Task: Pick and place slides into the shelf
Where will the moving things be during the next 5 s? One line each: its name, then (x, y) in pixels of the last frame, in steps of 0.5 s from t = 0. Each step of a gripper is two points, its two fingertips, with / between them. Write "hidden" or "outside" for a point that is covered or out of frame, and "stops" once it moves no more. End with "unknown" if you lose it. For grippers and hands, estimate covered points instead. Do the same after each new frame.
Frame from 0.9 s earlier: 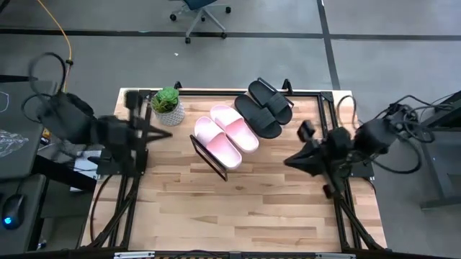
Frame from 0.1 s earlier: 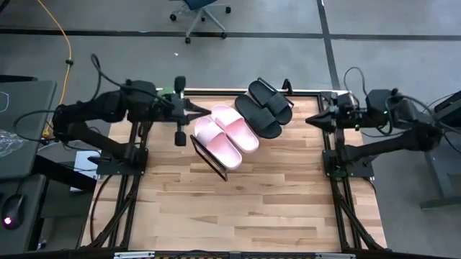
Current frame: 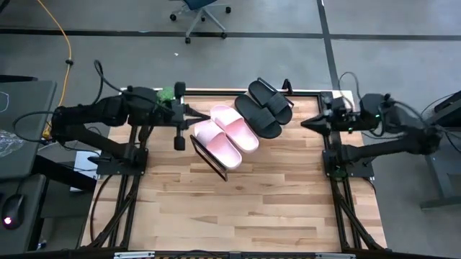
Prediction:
robot's left gripper: (211, 116)/(211, 116) (189, 124)/(189, 124) (188, 132)/(188, 132) (191, 141)/(191, 141) (188, 157)/(188, 157) (187, 159)/(187, 159) (186, 164)/(186, 164) stops
robot's right gripper: (300, 124)/(300, 124) (291, 131)/(291, 131) (285, 135)/(285, 135) (287, 136)/(287, 136) (284, 140)/(284, 140) (284, 142)/(284, 142) (282, 149)/(282, 149) (281, 151)/(281, 151) (282, 142)/(282, 142) (288, 139)/(288, 139) (289, 136)/(289, 136)

